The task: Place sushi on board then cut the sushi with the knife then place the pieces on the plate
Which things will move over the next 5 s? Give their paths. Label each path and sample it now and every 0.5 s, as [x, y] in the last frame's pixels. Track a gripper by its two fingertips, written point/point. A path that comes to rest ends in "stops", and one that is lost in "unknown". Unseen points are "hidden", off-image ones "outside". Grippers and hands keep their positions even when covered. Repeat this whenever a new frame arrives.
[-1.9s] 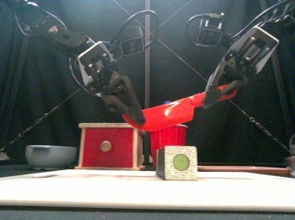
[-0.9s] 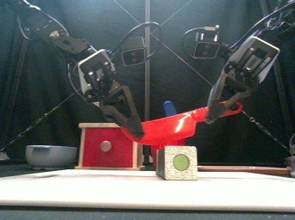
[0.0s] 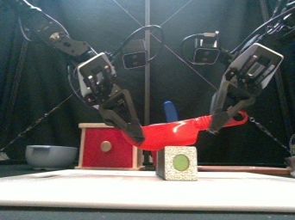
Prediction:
red plastic knife: [182, 132] [182, 132] [182, 132] [182, 132] [182, 140] [183, 148] [183, 155] [182, 143] [181, 131] [182, 126] [186, 130]
robot's left gripper: [129, 128]/[128, 122] [129, 129]/[129, 124] [131, 130]/[130, 125] [131, 128]/[130, 124] [130, 129]/[129, 124] [129, 135]/[128, 131] [126, 148]/[125, 145] [127, 149]/[127, 147] [129, 132]/[129, 129] [126, 120]/[123, 115] [125, 123]/[123, 117]
robot's right gripper: [213, 115]/[212, 117] [214, 121]/[213, 122] [214, 123]/[213, 124] [209, 118]/[208, 119] [209, 118]/[208, 119] [212, 127]/[211, 128] [217, 143]/[215, 144] [212, 145]/[211, 146] [209, 126]/[208, 127] [220, 111]/[219, 113] [227, 118]/[225, 120]

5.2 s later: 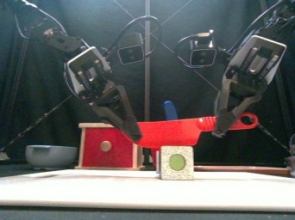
red plastic knife: [186, 131] [187, 137] [187, 153] [187, 143] [187, 133] [188, 125] [191, 124] [192, 126] [193, 126] [194, 127] [195, 129]
robot's left gripper: [124, 125]/[122, 120] [124, 131]/[122, 125] [121, 144]/[118, 139] [119, 147]/[117, 142] [118, 143]/[115, 137] [119, 115]/[115, 107] [115, 120]/[110, 110] [116, 120]/[112, 111] [117, 120]/[112, 111] [119, 120]/[114, 112] [119, 123]/[115, 115]
robot's right gripper: [227, 120]/[226, 121] [229, 126]/[227, 128] [230, 143]/[228, 144] [232, 146]/[231, 148] [235, 142]/[234, 143] [232, 114]/[230, 116] [241, 112]/[238, 114] [241, 114]/[238, 117] [240, 113]/[238, 116] [241, 115]/[239, 118] [242, 117]/[240, 119]

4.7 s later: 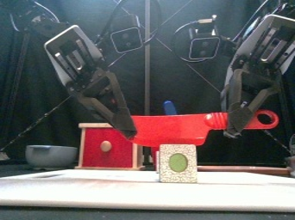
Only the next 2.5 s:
red plastic knife: [194, 128] [195, 129] [194, 139] [193, 150] [191, 138] [189, 111]
robot's left gripper: [119, 122]/[115, 114] [119, 124]/[114, 117] [117, 132]/[112, 126] [112, 143]/[108, 137] [110, 140]/[104, 133] [120, 109]/[115, 99]
robot's right gripper: [242, 117]/[240, 119] [242, 119]/[241, 121] [243, 129]/[241, 130] [242, 140]/[241, 142] [251, 134]/[249, 135] [230, 98]/[228, 100]

